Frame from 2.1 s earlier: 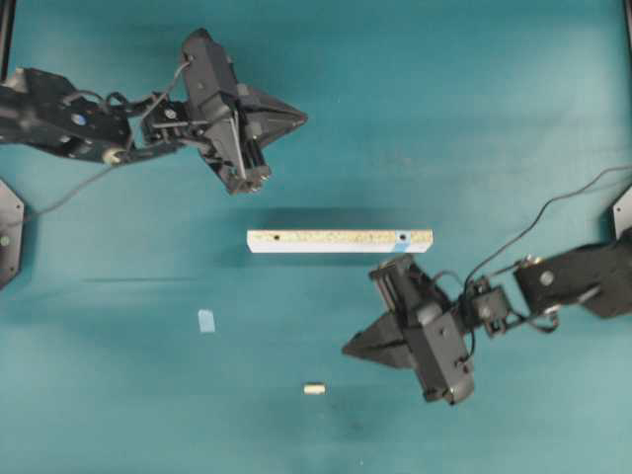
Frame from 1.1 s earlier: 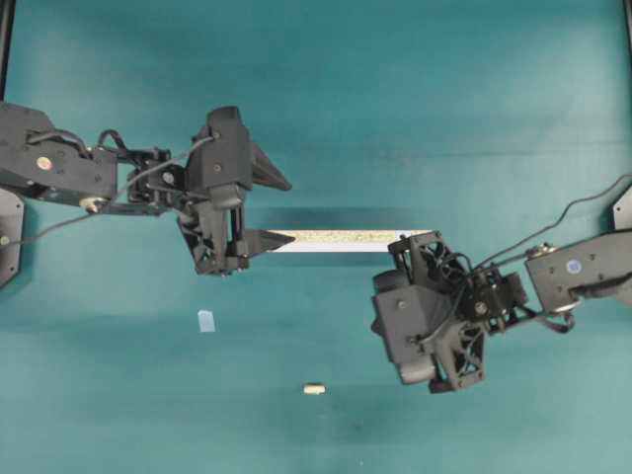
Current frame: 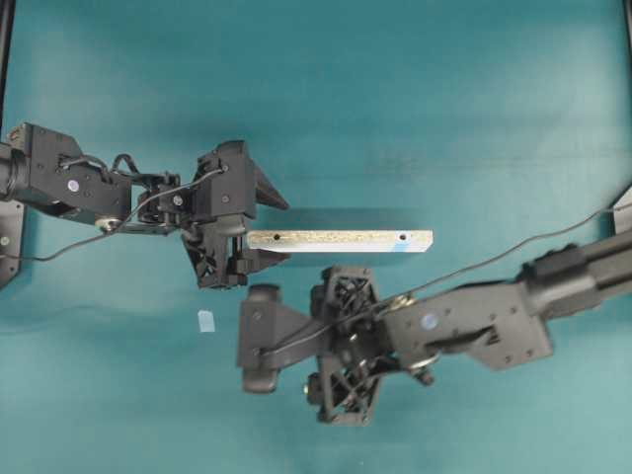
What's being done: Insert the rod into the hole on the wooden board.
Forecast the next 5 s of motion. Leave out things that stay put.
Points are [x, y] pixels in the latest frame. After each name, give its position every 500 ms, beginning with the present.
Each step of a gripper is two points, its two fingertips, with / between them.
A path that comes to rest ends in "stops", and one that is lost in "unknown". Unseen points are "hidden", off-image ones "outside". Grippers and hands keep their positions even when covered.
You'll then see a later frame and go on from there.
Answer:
robot's right gripper: [298, 392]/[308, 331] [292, 427]/[299, 365] [291, 426]/[298, 366] [286, 428]/[293, 369] [284, 426]/[291, 369] [287, 413]/[290, 381] [288, 409]/[291, 385] [290, 405]/[292, 387] [288, 400]/[289, 393] [270, 389]/[271, 381] [278, 371]/[278, 363]

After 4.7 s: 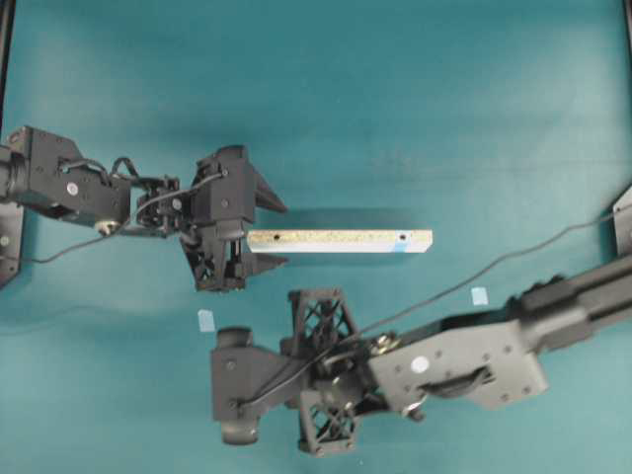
small wooden rod: hidden hidden [353, 261] [375, 236] [378, 231] [380, 226] [384, 224] [394, 223] [400, 224] [397, 227] [393, 229]
robot's left gripper: [285, 204]/[286, 267] [285, 204]/[286, 266] [288, 208]/[289, 270] [311, 210]/[312, 270] [312, 213]/[313, 268] [312, 220]/[313, 260] [312, 220]/[313, 260] [314, 225]/[314, 256] [312, 230]/[313, 259] [312, 236]/[312, 255] [311, 236]/[311, 254]
robot's right gripper: [276, 381]/[276, 373] [301, 340]/[301, 332] [350, 268]/[350, 260] [372, 239]/[372, 232] [380, 229]/[380, 222] [382, 224]/[381, 217] [379, 231]/[378, 224] [403, 227]/[402, 220] [404, 228]/[403, 221] [399, 230]/[398, 224] [395, 234]/[394, 227]

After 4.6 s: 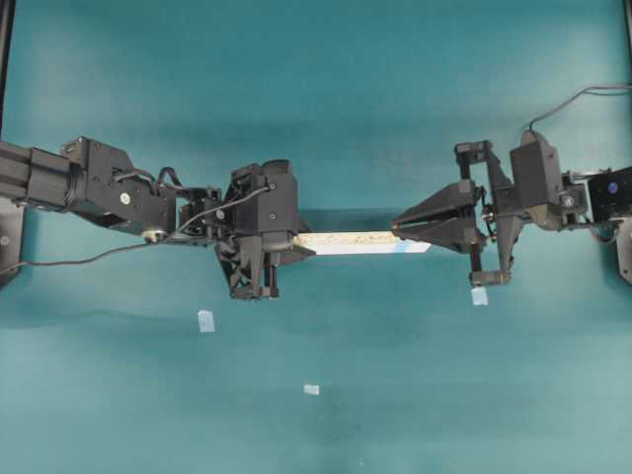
robot's right gripper: [397, 231]/[396, 224] [394, 234]/[393, 228] [395, 236]/[394, 230] [395, 233]/[394, 227] [396, 233]/[396, 227] [396, 235]/[395, 229] [397, 235]/[396, 229] [398, 237]/[397, 231] [397, 238]/[396, 232] [400, 240]/[400, 234] [406, 241]/[405, 235]

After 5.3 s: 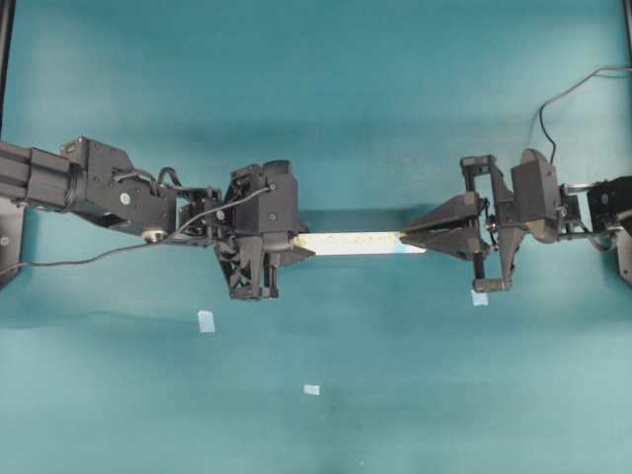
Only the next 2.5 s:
robot's right gripper: [409, 243]/[408, 237] [408, 244]/[407, 238] [408, 245]/[407, 239] [408, 242]/[408, 236] [406, 258]/[406, 209] [416, 248]/[414, 195]

